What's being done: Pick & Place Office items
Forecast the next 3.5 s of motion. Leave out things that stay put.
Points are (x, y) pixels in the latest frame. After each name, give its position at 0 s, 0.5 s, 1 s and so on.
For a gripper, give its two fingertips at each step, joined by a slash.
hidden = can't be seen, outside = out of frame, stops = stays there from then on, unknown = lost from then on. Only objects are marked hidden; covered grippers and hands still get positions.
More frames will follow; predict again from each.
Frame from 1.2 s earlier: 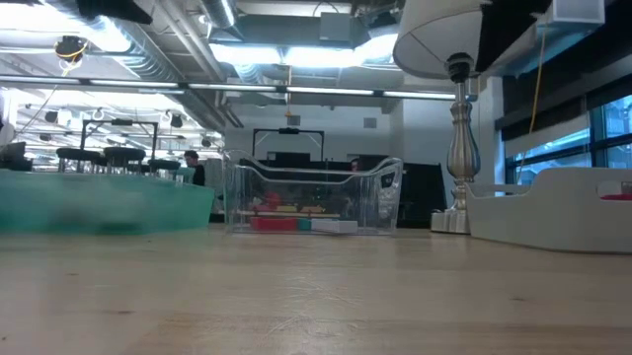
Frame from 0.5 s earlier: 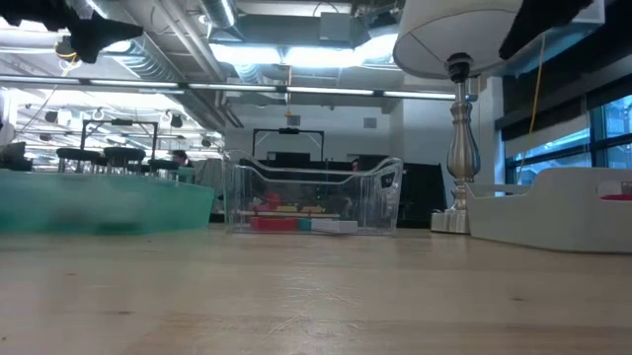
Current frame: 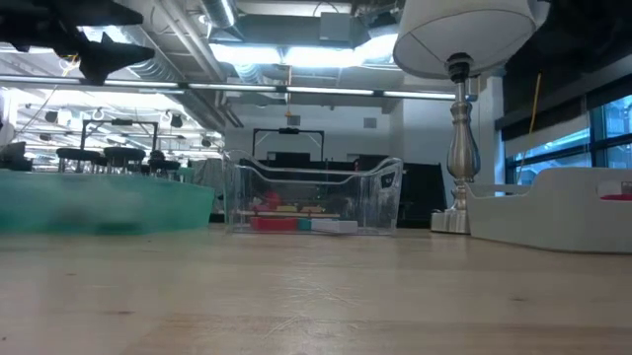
robot's left gripper: (155, 53)/(144, 22) (161, 77)/(152, 47) (161, 85)/(153, 56) (159, 100)/(157, 76) (140, 106)/(156, 97) stops
robot's right gripper: (507, 69)/(505, 81) (504, 94)/(501, 110) (503, 113)/(495, 134) (499, 120)/(494, 139) (494, 120)/(507, 130) (493, 121)/(492, 136) (530, 113)/(507, 135) (532, 113)/(509, 135)

